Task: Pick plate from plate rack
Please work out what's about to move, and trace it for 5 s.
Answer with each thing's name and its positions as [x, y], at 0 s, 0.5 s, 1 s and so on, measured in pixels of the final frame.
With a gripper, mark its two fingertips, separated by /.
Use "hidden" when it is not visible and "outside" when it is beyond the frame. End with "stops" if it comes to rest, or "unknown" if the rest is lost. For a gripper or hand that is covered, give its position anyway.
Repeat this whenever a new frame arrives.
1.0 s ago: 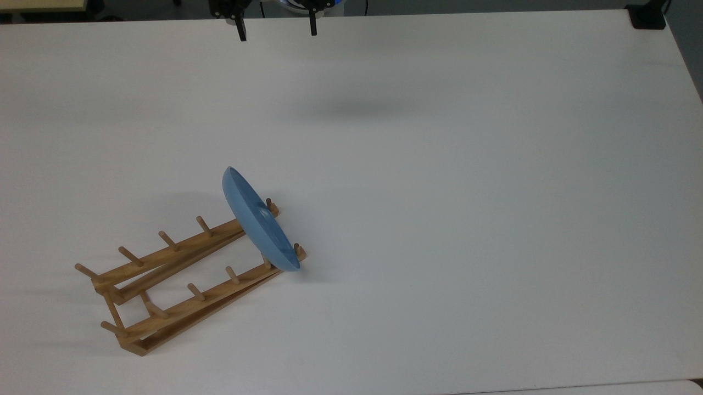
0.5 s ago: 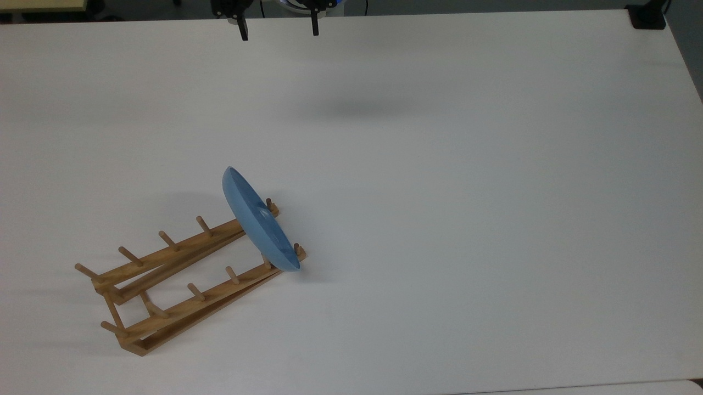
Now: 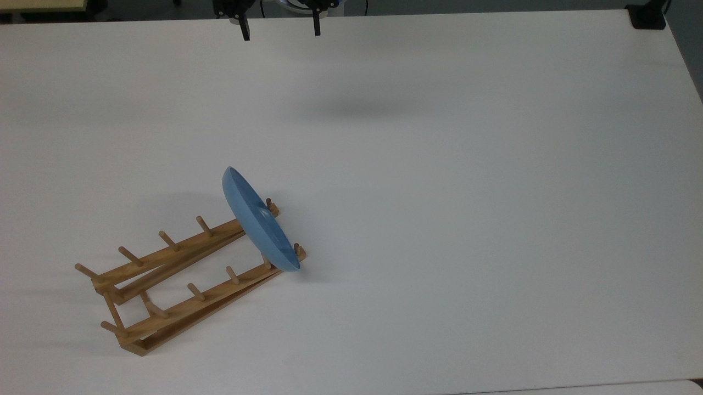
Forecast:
blue plate: [261, 219] [261, 219] [261, 219] [261, 219] [261, 219] [261, 219] [258, 220] [258, 231] [277, 194] [277, 131] [261, 104]
gripper: [250, 37]/[314, 33] [248, 36]/[312, 33] [247, 36]/[312, 32] [200, 41]/[266, 32] [179, 111]/[245, 106] [186, 168]/[246, 166] [207, 186]/[231, 187] [214, 187]/[221, 188] [208, 170]/[211, 170] [210, 112]/[213, 112] [191, 81]/[193, 80]

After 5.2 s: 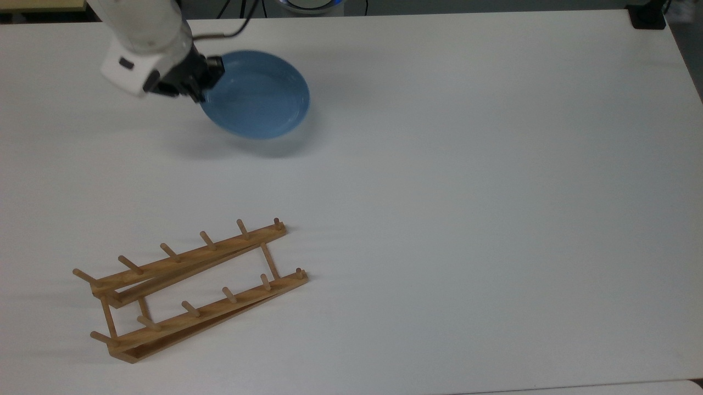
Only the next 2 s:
blue plate: [255, 94] [256, 131] stops
gripper: [198, 98]/[201, 97] [205, 138]/[207, 137] [187, 139]/[205, 137] [154, 92]/[207, 99] [208, 8]/[263, 22]

